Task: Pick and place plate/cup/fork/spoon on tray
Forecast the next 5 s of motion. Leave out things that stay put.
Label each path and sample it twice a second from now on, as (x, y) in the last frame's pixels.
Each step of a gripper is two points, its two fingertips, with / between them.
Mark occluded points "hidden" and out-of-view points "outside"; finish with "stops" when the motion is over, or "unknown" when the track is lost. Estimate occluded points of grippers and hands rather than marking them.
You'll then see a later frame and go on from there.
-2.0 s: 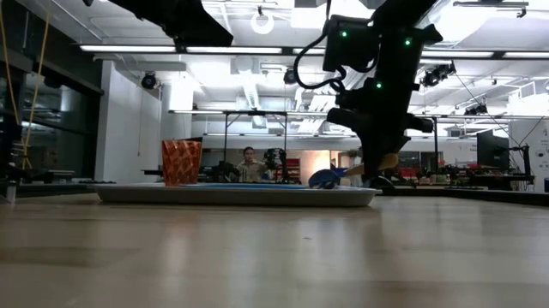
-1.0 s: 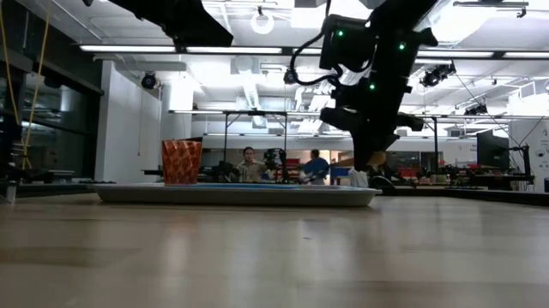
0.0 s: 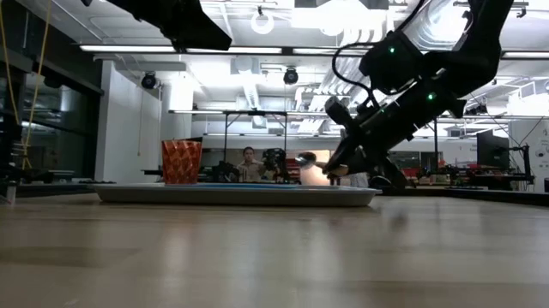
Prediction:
metal spoon with wooden handle: (322, 165) (331, 174) (337, 178) (344, 183) (346, 186) (345, 187) (345, 187) (345, 187) stops
robot's right gripper: (323, 173)/(325, 174) (333, 181)/(335, 182) (341, 185)/(344, 187) (348, 191)/(351, 193) (347, 192)/(352, 195) (347, 191)/(354, 195) (343, 192)/(350, 196) (343, 193)/(349, 196) (343, 192)/(349, 196) (340, 185)/(356, 195) (350, 173)/(367, 182)

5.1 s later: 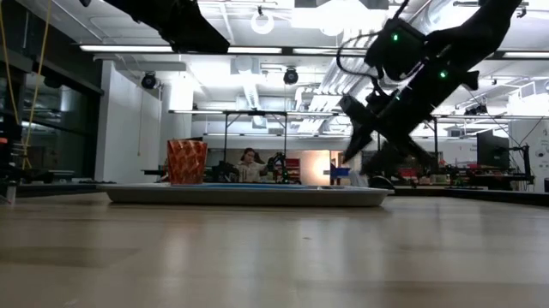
robot's left gripper: (227, 51)/(228, 47) (229, 47)/(230, 43) (229, 46)/(230, 42) (229, 46)/(230, 42) (229, 47)/(230, 42) (219, 54)/(220, 51) (219, 43)/(219, 37) (128, 42)/(122, 27) outside outside outside
robot's right gripper: (344, 165)/(360, 175) (317, 155)/(320, 156) (309, 183)/(309, 183) (319, 186)/(319, 186) (324, 180)/(324, 180) (311, 148)/(311, 148) (313, 122)/(313, 122) stops

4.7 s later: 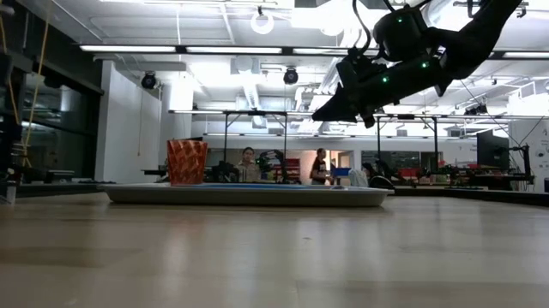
metal fork with blue handle: hidden hidden hidden hidden (118, 65) (195, 80) (231, 64) (231, 48) (246, 52) (264, 63) (283, 79)
robot's left gripper: outside outside outside outside (42, 82)/(42, 82) (218, 89)/(219, 89) (250, 35)/(249, 34) (248, 4)/(247, 3) (270, 27)/(269, 26) (271, 29)/(270, 29) (281, 60)/(277, 50)
robot's right gripper: (312, 119)/(312, 119) (313, 120)/(313, 120) (313, 120)/(313, 120) (313, 121)/(313, 121) (309, 116)/(309, 116) (304, 94)/(304, 94) (306, 60)/(301, 72) outside outside/(260, 8) (267, 3)/(264, 8) (277, 46)/(276, 46)

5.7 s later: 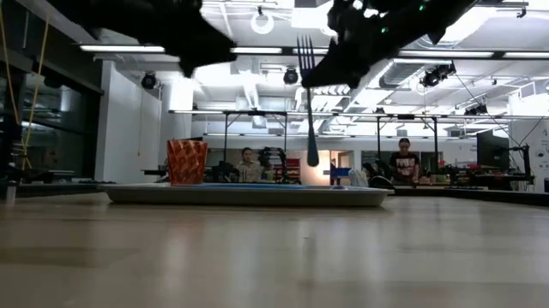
metal spoon with wooden handle: (348, 191) (348, 191) (348, 191) (348, 191) (348, 191) (348, 191) (349, 191) (355, 191) (365, 191) stops
metal fork with blue handle: (310, 101) (310, 113) (311, 126) (309, 132) (318, 115) (316, 134) (313, 157) (319, 172) (329, 178) (337, 173) (353, 169)
white tray: (245, 194) (245, 194) (245, 194) (245, 194) (245, 194) (245, 194) (247, 194) (256, 194) (273, 195) stops
orange patterned cup: (187, 163) (187, 163) (187, 163) (187, 163) (187, 163) (187, 163) (188, 163) (192, 163) (200, 163) stops
blue plate: (252, 187) (252, 187) (252, 187) (252, 187) (252, 187) (252, 187) (253, 187) (260, 187) (270, 187) stops
robot's left gripper: (237, 56)/(236, 46) (220, 63)/(222, 57) (220, 63)/(222, 57) (220, 63)/(222, 57) (220, 64)/(222, 58) (220, 63)/(222, 57) (220, 64)/(222, 57) (220, 64)/(222, 57) (219, 65)/(221, 59) (216, 70)/(218, 65) (216, 71)/(218, 66)
robot's right gripper: (303, 85)/(303, 85) (305, 118)/(305, 118) (303, 115)/(303, 115) (302, 123)/(302, 123) (305, 107)/(305, 107) (305, 122)/(305, 122) (305, 148)/(305, 148) (311, 170)/(311, 170) (317, 175)/(317, 175) (327, 168)/(327, 168) (338, 163)/(338, 163)

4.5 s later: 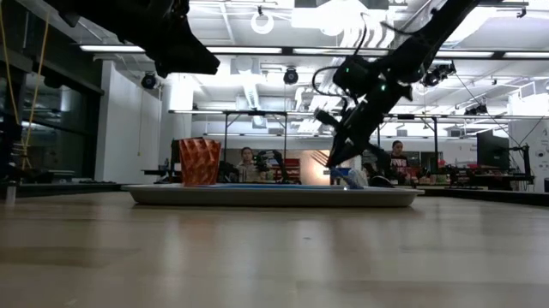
metal fork with blue handle: (337, 173) (353, 169) (352, 171) (350, 176) (347, 188) (347, 191) hidden hidden hidden hidden hidden
robot's right gripper: (327, 168)/(327, 168) (338, 163)/(338, 163) (332, 157)/(332, 157) (344, 171)/(344, 171) (338, 186)/(340, 188) (337, 188)/(346, 194) (335, 171)/(345, 179) (351, 187)/(361, 192) (352, 173)/(352, 173) (356, 176)/(356, 176) (337, 177)/(337, 177)

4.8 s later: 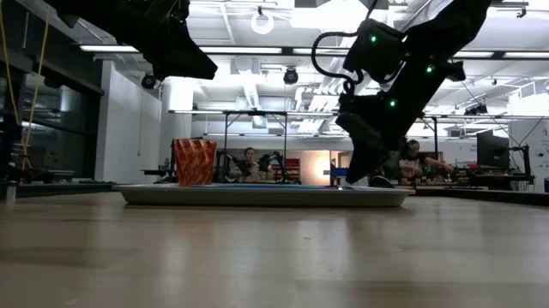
robot's right gripper: (351, 181)/(351, 181) (344, 183)/(344, 183) (341, 182)/(341, 182) (345, 158)/(345, 158) (342, 181)/(342, 181) (348, 188)/(348, 188) (350, 191)/(350, 191) (351, 190)/(351, 190) (348, 172)/(348, 172) (354, 186)/(354, 186) (360, 191)/(360, 191)

